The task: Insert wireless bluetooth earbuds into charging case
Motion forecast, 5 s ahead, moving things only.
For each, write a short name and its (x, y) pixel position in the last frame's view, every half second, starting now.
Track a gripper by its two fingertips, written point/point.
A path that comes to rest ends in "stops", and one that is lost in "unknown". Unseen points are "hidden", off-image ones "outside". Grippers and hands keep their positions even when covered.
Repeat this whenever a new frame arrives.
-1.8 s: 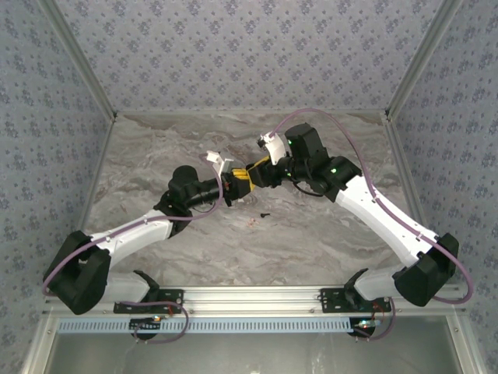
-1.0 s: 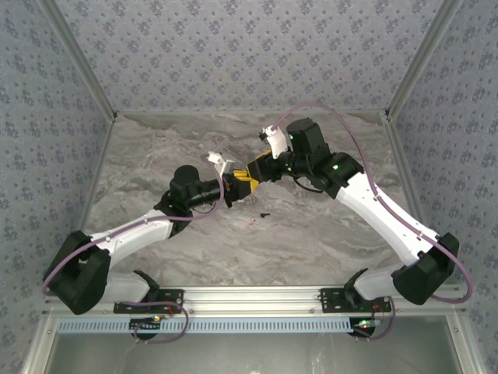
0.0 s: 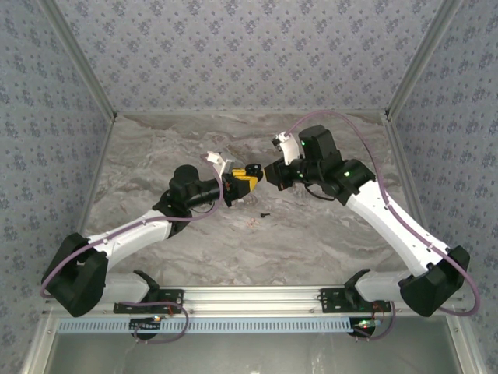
black charging case: (254, 172) (254, 173) (254, 173) (254, 173) (249, 174) (242, 174) (239, 175) stops
robot's left gripper: (254, 174)/(256, 177) (254, 174)/(256, 177) (254, 175)/(256, 178) (254, 176)/(256, 179) (249, 176)/(252, 179) (241, 176)/(245, 179) (239, 177)/(242, 180) stops
robot's right gripper: (263, 171)/(265, 170) (258, 175)/(260, 174) (254, 178)/(256, 177) (251, 178)/(254, 176) (271, 171)/(277, 169) (272, 206)/(277, 204) (262, 221)/(264, 221) (261, 228)/(263, 227) (261, 222)/(263, 221) (263, 210)/(264, 210) (259, 198)/(264, 197)

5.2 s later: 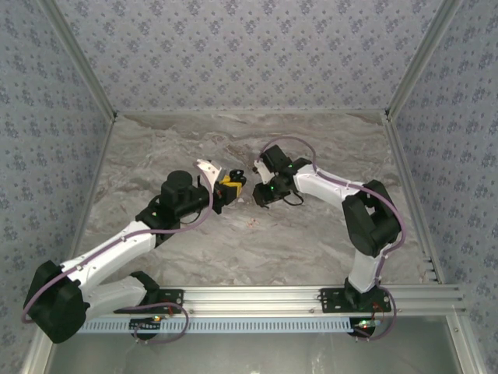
black earbud: (265, 206) hidden hidden hidden hidden (277, 201) (279, 201) stops
robot's right gripper: (257, 200)/(263, 198) (258, 207)/(266, 203) (261, 209)/(267, 206) (267, 204)/(270, 203) (274, 204)/(280, 203) (275, 197)/(285, 195) (274, 198)/(283, 197) (273, 199)/(282, 198) (274, 199)/(281, 198) stops

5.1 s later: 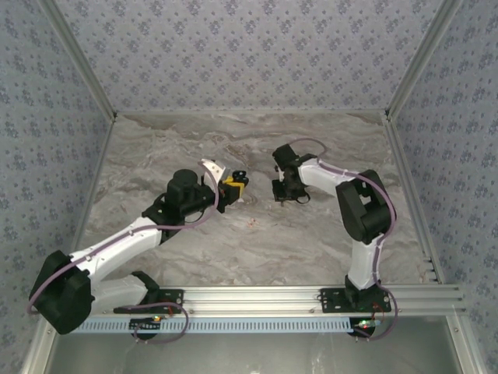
black charging case: (240, 178) (245, 182) (249, 180) (253, 177) stops
black earbud: (282, 202) (281, 189) hidden hidden hidden hidden hidden hidden hidden hidden hidden
robot's left gripper: (239, 180)/(243, 183) (245, 184)/(249, 186) (249, 184)/(252, 186) (253, 179)/(256, 181) stops
robot's right gripper: (279, 199)/(283, 199) (278, 185)/(282, 185) (275, 169)/(279, 169) (262, 166)/(266, 165) (259, 163)/(263, 161) (258, 164)/(262, 162) (256, 165)/(261, 163) (255, 166)/(260, 164) stops

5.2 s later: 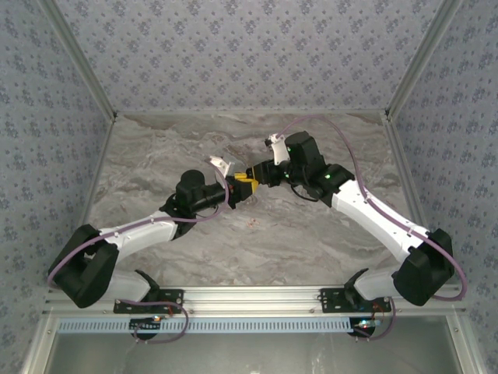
robot's left gripper: (254, 177)/(257, 180) (253, 178)/(256, 180) (250, 178)/(253, 181) (250, 183)/(252, 187) (252, 184)/(254, 188) (253, 183)/(255, 187) (252, 180)/(255, 184) (252, 177)/(255, 180) (248, 156)/(253, 156) (249, 154)/(253, 153) (250, 151)/(255, 150)
robot's right gripper: (253, 170)/(259, 168) (254, 169)/(262, 166) (258, 168)/(267, 164) (270, 163)/(275, 162) (260, 171)/(262, 171) (257, 173)/(258, 172) (257, 172)/(259, 171) (269, 168)/(272, 168) (281, 176)/(285, 176) (285, 181)/(288, 180) (285, 184)/(289, 183)

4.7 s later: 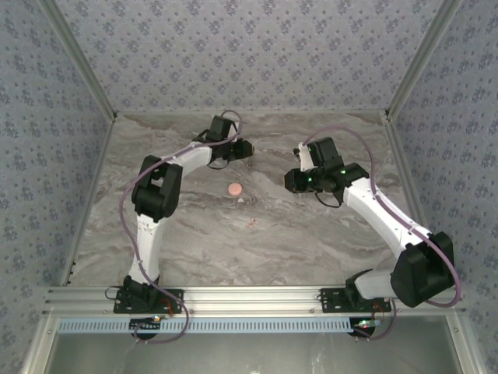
robot's left gripper: (248, 151)/(253, 149) (251, 152)/(256, 150) (243, 152)/(255, 149) (221, 152)/(233, 152) (213, 178)/(220, 177) (215, 187)/(219, 186) (224, 189)/(228, 189) (230, 194)/(233, 194) (231, 195)/(235, 195) (224, 174)/(227, 174) (228, 183)/(231, 183)
robot's right gripper: (285, 182)/(289, 182) (285, 185)/(288, 184) (283, 188)/(291, 188) (269, 190)/(276, 190) (249, 191)/(253, 190) (244, 189)/(246, 189) (243, 191)/(245, 191) (245, 188)/(247, 188) (250, 185)/(254, 185) (251, 189)/(254, 189) (248, 192)/(250, 192)

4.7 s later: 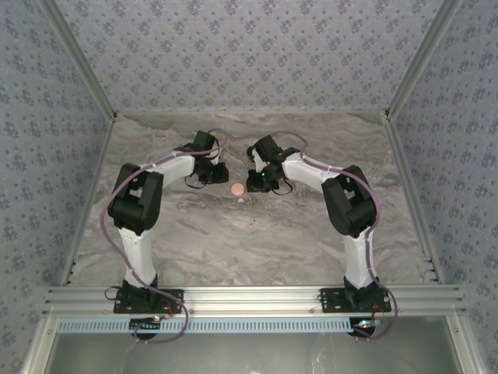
pink round charging case: (237, 189) (239, 190) (241, 192) (241, 192) (241, 192) (241, 192) (242, 192) (242, 192) (242, 191) (241, 177) (246, 166)
robot's left gripper: (225, 178)/(228, 177) (230, 185)/(233, 184) (232, 191)/(235, 191) (223, 190)/(229, 189) (226, 189)/(233, 186) (229, 192)/(236, 188) (235, 191)/(242, 187) (239, 191)/(244, 188) (240, 191)/(243, 189) (238, 176)/(242, 174) (242, 164)/(245, 164)
robot's right gripper: (249, 190)/(251, 190) (247, 191)/(249, 191) (250, 191)/(252, 191) (254, 189)/(259, 189) (246, 185)/(252, 186) (246, 189)/(251, 190) (247, 190)/(250, 191) (247, 190)/(250, 191) (248, 191)/(252, 192) (259, 176)/(265, 178) (261, 165)/(265, 165)

